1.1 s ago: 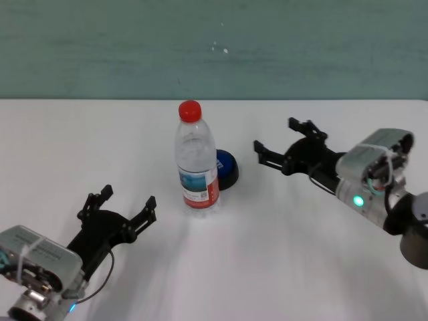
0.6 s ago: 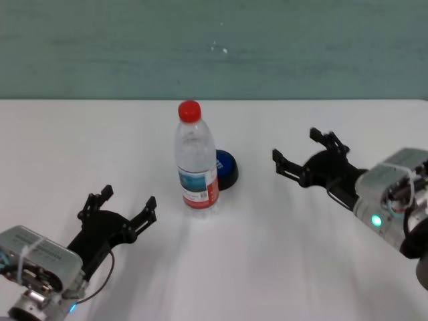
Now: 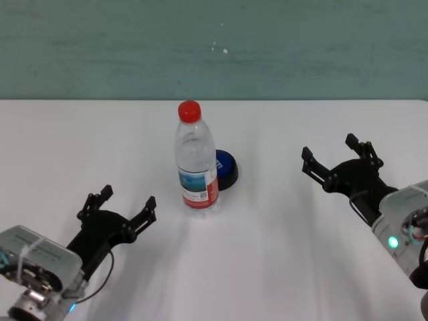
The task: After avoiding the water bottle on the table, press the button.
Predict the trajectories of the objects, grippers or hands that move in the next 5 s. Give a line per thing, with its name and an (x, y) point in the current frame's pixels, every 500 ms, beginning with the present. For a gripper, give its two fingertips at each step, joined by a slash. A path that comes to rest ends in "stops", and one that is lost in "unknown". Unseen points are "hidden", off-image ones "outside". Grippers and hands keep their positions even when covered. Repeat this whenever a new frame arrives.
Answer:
robot's right gripper: (296, 147)/(337, 133) (290, 159)/(331, 146) (284, 170)/(323, 158) (286, 174)/(324, 163) (285, 175)/(323, 165) (285, 176)/(323, 166) (285, 175)/(323, 166) (285, 178)/(323, 168) (286, 183)/(324, 173) stops

